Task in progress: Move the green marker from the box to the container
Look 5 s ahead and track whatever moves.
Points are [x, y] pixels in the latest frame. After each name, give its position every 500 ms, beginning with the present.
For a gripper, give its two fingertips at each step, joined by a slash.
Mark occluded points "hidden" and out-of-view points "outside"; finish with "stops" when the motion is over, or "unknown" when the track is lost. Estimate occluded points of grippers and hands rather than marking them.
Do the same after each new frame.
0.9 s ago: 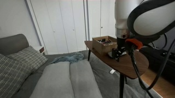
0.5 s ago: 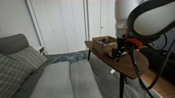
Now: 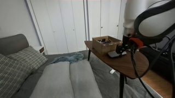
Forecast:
marker with blue-green cap: [104, 43] [104, 43] [104, 43] [104, 43] [104, 43] [104, 43] [104, 43] [104, 43] [104, 43] [104, 43] [109, 34]
gripper: [132, 53]/[120, 57] [133, 49]/[121, 51] [130, 44]/[118, 46] [131, 24]/[120, 25] [121, 29]/[113, 30] [116, 33]/[109, 33] [111, 39]/[104, 40] [104, 42]/[100, 42] [103, 42]/[99, 43] [101, 43]/[100, 43] [103, 29]/[102, 29]

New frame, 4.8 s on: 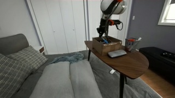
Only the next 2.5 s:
marker with blue-green cap: [104, 40] [115, 25] [127, 30] [134, 36] [132, 41] [130, 45]
gripper: [101, 37]/[100, 37] [112, 19]/[111, 20] [132, 21]/[130, 21] [131, 30]/[130, 31] [130, 32]/[127, 33] [131, 30]/[124, 31]

